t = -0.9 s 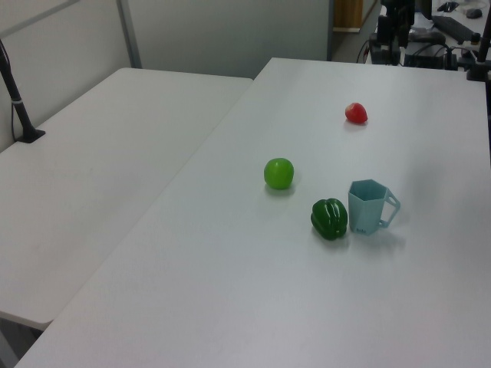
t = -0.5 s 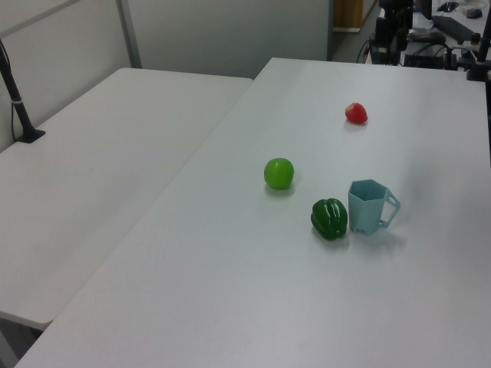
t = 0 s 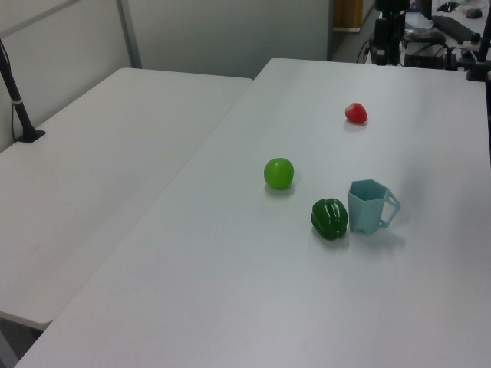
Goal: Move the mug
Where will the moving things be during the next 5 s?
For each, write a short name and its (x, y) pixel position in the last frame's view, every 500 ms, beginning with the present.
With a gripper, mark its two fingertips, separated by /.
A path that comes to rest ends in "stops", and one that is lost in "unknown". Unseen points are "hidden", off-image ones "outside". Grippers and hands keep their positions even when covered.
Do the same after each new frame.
light blue hexagonal mug: (371, 207) (371, 207) (371, 207) (371, 207) (371, 207) (371, 207) (371, 207) (370, 207) (369, 208) (366, 207) (367, 186)
gripper: (393, 58)/(381, 66) (391, 59)/(383, 67) (386, 63)/(379, 72) (378, 74)/(377, 86) (383, 112)/(389, 127) (401, 146)/(408, 162) (401, 170)/(407, 188) (395, 191)/(399, 207) (392, 206)/(395, 217) (392, 209)/(393, 215) (397, 189)/(398, 196)

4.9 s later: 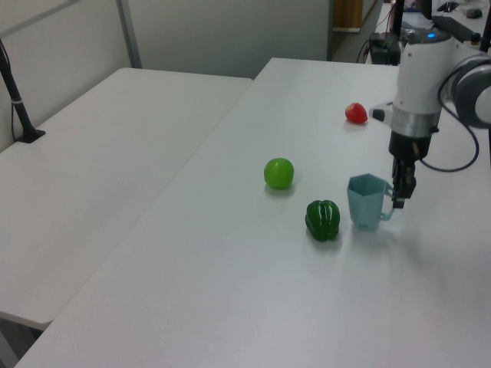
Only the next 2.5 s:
light blue hexagonal mug: (369, 202) (361, 136) (373, 121) (377, 142) (382, 144) (382, 144)
gripper: (395, 201)/(397, 207) (386, 141)/(385, 146) (395, 123)/(393, 127) (401, 142)/(399, 146) (402, 141)/(398, 148) (408, 117)/(400, 131)

